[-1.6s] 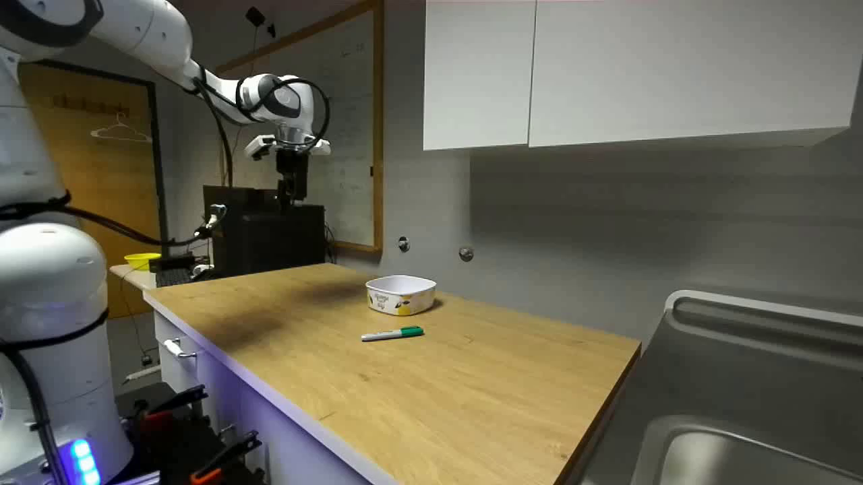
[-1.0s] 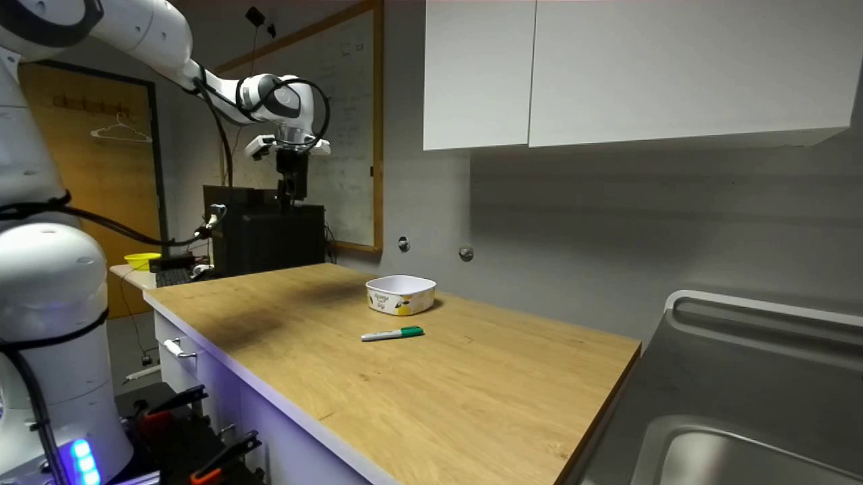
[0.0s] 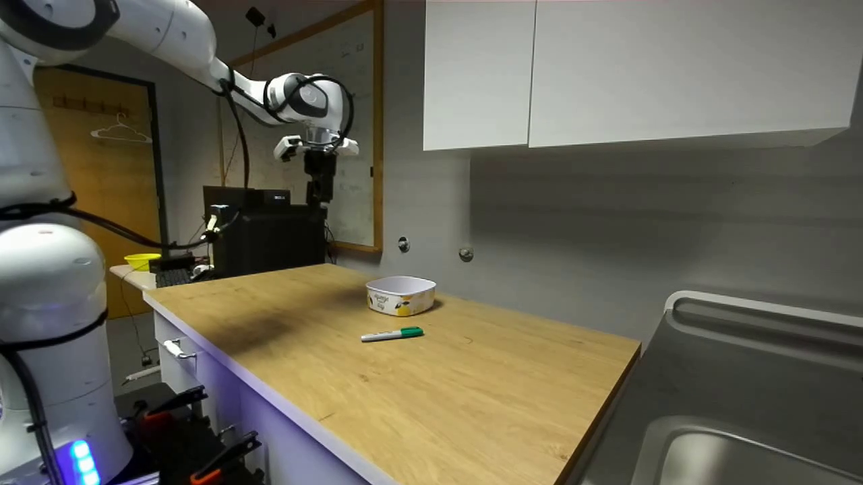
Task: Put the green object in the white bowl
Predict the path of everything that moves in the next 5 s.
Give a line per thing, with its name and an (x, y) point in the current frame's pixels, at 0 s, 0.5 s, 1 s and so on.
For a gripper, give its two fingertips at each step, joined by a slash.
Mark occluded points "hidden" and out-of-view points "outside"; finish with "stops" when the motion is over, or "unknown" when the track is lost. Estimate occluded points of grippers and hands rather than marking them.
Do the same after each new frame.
gripper: (322, 216)/(313, 218) (364, 233)/(357, 232) (384, 265)/(379, 261) (384, 268)/(379, 263) (389, 309)/(385, 303) (395, 325)/(392, 316) (397, 327)/(390, 318) (396, 341)/(389, 329) (394, 340)/(390, 333) (393, 336)/(391, 333) (387, 325)/(386, 321)

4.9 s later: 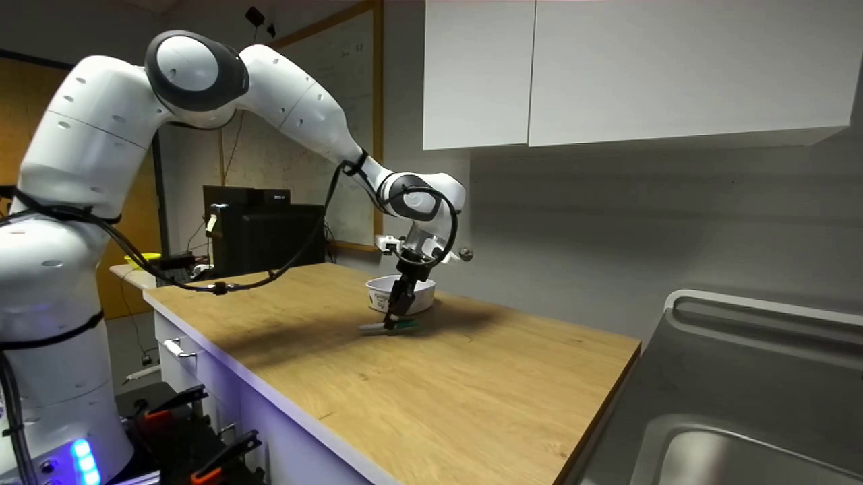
marker with green cap: (388, 326) (373, 302) (358, 278) (352, 259) (362, 246) (379, 250) (392, 268) (399, 276) (405, 280) hidden hidden
gripper: (389, 328)/(387, 325) (376, 299)/(375, 296) (358, 276)/(358, 275) (349, 258)/(348, 258) (362, 241)/(360, 241) (379, 249)/(377, 249) (394, 266)/(392, 267) (401, 282)/(399, 283) (407, 283)/(405, 284) (401, 277)/(398, 278) (386, 279)/(383, 281)

